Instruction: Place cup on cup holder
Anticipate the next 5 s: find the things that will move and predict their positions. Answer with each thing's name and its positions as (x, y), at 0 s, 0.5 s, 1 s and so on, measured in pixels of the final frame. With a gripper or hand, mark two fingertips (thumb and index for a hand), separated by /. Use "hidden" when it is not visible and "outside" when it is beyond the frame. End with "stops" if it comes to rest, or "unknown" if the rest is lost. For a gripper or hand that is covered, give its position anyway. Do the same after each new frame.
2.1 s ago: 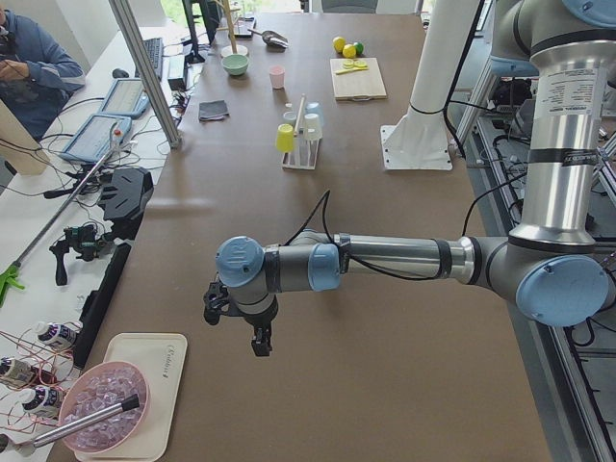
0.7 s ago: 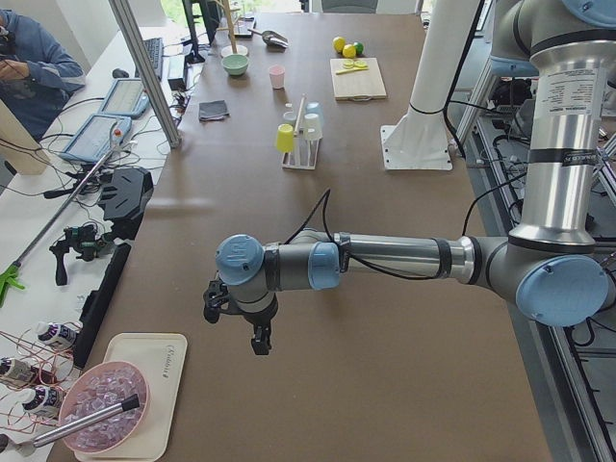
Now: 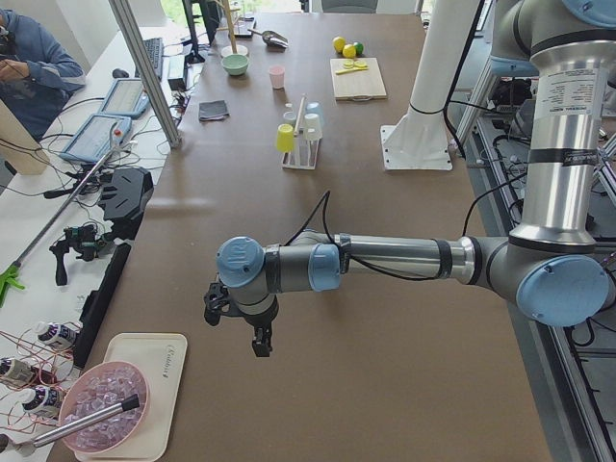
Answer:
person's hand: (6, 62)/(2, 69) (5, 60)/(2, 68) (5, 60)/(2, 68) (5, 61)/(2, 68) outside outside outside outside outside (4, 46)/(1, 54) (3, 49)/(1, 57)
robot's left gripper: (268, 349)/(271, 313) (267, 349)/(271, 313) (268, 349)/(271, 313) (267, 344)/(271, 309) (269, 347)/(273, 313) (268, 338)/(272, 304) (253, 324)/(259, 293) (247, 297)/(255, 271) (255, 285)/(265, 262) (264, 276)/(275, 253) (274, 269)/(283, 247)
robot's right gripper: (300, 10)/(304, 3) (300, 10)/(304, 3) (300, 10)/(303, 3) (299, 9)/(302, 2) (292, 10)/(294, 2) (283, 22)/(285, 14) (274, 39)/(275, 30) (262, 50)/(264, 41) (262, 63)/(262, 54) (265, 72)/(265, 64) (267, 74)/(266, 65)

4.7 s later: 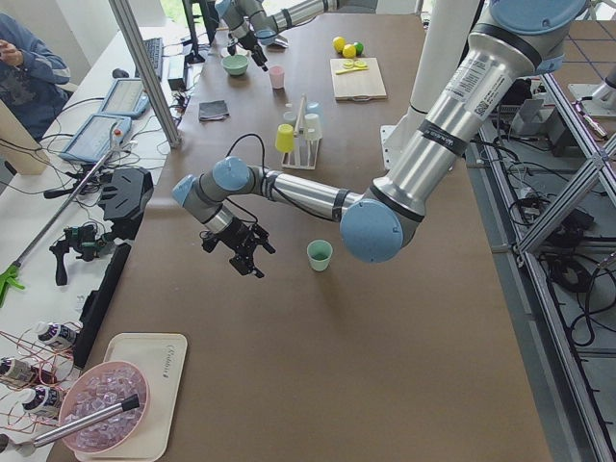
person's hand: (4, 46)/(1, 54) (3, 52)/(1, 59) (2, 57)/(0, 63) stops
robot's left gripper: (271, 274)/(280, 251) (276, 263)/(284, 241) (290, 257)/(297, 235) (298, 257)/(305, 236) (304, 262)/(312, 242) (305, 265)/(315, 246) stops
robot's right gripper: (267, 74)/(266, 65) (265, 74)/(263, 65) (264, 77)/(263, 68) (266, 81)/(265, 72) (267, 84)/(265, 75) (269, 87)/(267, 78) (272, 90)/(270, 81) stops

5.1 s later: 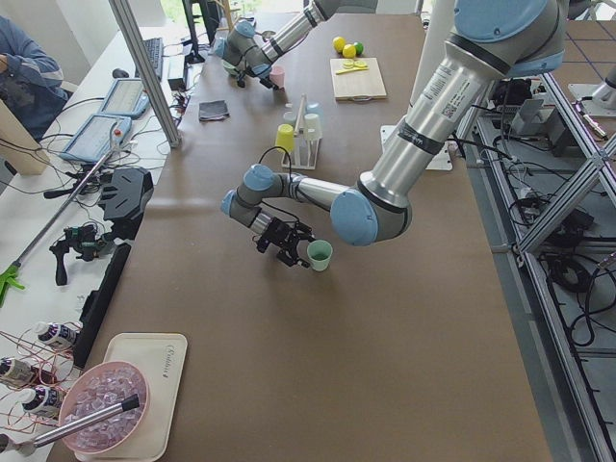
green cup: (320, 255) (320, 255) (320, 255) (320, 255) (320, 256) (316, 252) (303, 240) (290, 228) (267, 220) (255, 198) (249, 169)
pink cup: (277, 77) (277, 77) (277, 77) (277, 77) (277, 76) (275, 73) (266, 62) (256, 50) (245, 42) (248, 47) (258, 58)
robot's left gripper: (309, 266)/(319, 246) (311, 267)/(321, 247) (312, 267)/(321, 247) (314, 269)/(323, 249) (315, 268)/(323, 250) (316, 267)/(323, 251) (307, 258)/(314, 243) (283, 238)/(293, 223) (252, 227)/(265, 214) (235, 200)/(249, 189) (232, 174)/(245, 163)
robot's right gripper: (277, 89)/(273, 79) (278, 88)/(275, 78) (279, 89)/(276, 79) (280, 89)/(276, 79) (280, 88)/(278, 80) (278, 84)/(276, 76) (273, 78)/(272, 70) (257, 62)/(256, 55) (242, 52)/(241, 47) (242, 57)/(240, 52) (256, 64)/(251, 59)

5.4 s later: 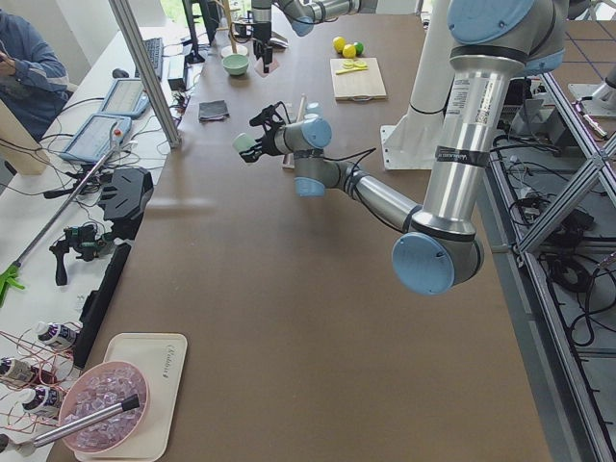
green cup: (244, 144) (264, 122) (282, 115) (297, 114) (309, 113) (306, 113) (304, 112) (303, 112) (304, 113) (305, 115) (307, 132)
pink cup: (267, 66) (267, 73) (270, 82) (272, 79) (273, 75) (274, 78) (274, 82) (274, 86) (272, 90) stops
robot's left gripper: (241, 155)/(254, 144) (260, 132)/(271, 120) (277, 123)/(285, 110) (293, 130)/(299, 117) (307, 122)/(313, 109) (307, 119)/(314, 107) (301, 120)/(307, 109) (300, 121)/(306, 110) (300, 124)/(306, 113) stops
robot's right gripper: (264, 75)/(258, 70) (263, 82)/(254, 78) (266, 89)/(255, 85) (274, 82)/(261, 80) (274, 74)/(260, 75) (270, 74)/(257, 75) (272, 80)/(259, 82) (278, 86)/(265, 88) (275, 92)/(261, 94) stops

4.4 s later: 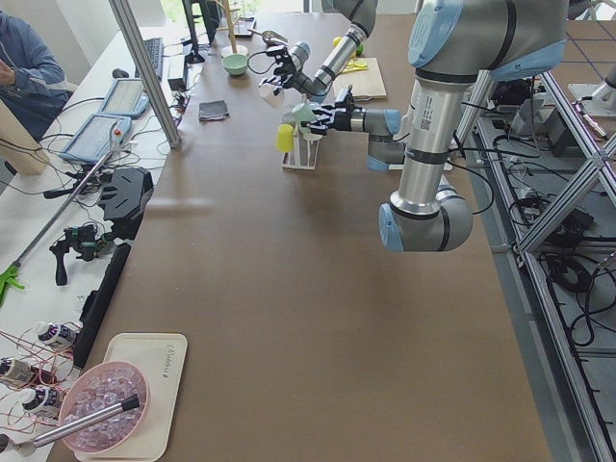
green cup: (304, 114) (307, 130) (309, 141) (309, 141) (309, 141) (309, 141) hidden hidden (309, 141) stops
pink cup: (271, 93) (275, 93) (279, 93) (284, 93) (285, 93) (284, 92) (284, 93) stops
robot's left gripper: (301, 124)/(307, 113) (302, 126)/(308, 114) (302, 127)/(311, 112) (298, 109)/(308, 93) (276, 101)/(289, 87) (255, 130)/(268, 116) (246, 175)/(254, 157) (244, 218)/(245, 197) (243, 277)/(241, 250) (263, 313)/(257, 283) (268, 337)/(268, 303)
robot's right gripper: (272, 95)/(259, 96) (274, 92)/(261, 94) (280, 93)/(267, 96) (288, 92)/(274, 96) (288, 92)/(274, 96) (287, 93)/(274, 96) (287, 94)/(273, 97) stops

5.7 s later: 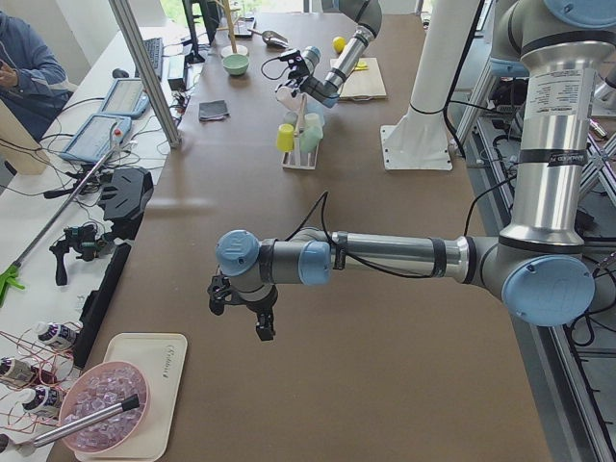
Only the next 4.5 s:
pink cup: (288, 97) (288, 101) (288, 105) (288, 107) stops
robot's right gripper: (290, 97)/(276, 100) (289, 97)/(276, 100) (291, 93)/(272, 98) (284, 86)/(266, 90) (249, 63)/(233, 63) (236, 63)/(225, 60) (251, 62)/(245, 55) (268, 45)/(267, 35) (285, 25)/(284, 11) (304, 11)/outside

